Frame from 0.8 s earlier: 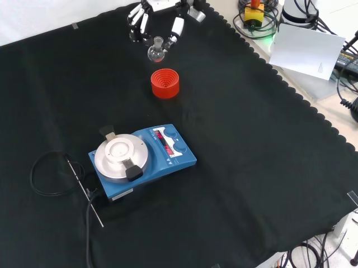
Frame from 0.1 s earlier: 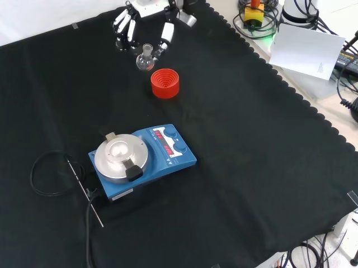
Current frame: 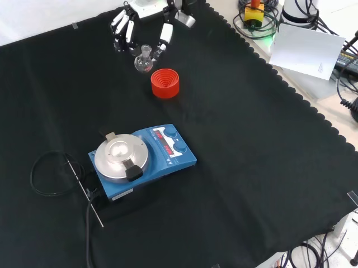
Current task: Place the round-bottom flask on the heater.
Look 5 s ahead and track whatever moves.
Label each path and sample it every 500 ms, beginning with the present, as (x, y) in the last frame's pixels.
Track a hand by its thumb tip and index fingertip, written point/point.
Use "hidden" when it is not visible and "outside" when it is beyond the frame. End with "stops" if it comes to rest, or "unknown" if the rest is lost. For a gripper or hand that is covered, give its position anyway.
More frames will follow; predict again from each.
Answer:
clear glass round-bottom flask: (144, 61) (132, 83) (122, 105) (119, 124) (120, 134) (119, 138) (118, 141) (117, 143) stops
white and black five-fingered robot hand: (152, 59)/(138, 55) (141, 81)/(126, 78) (131, 102)/(116, 101) (128, 121)/(112, 120) (129, 131)/(113, 130) (128, 134)/(112, 134) (126, 136)/(110, 137) (125, 138)/(110, 139) (126, 138)/(110, 139) (126, 139)/(110, 139) (126, 139)/(107, 141)

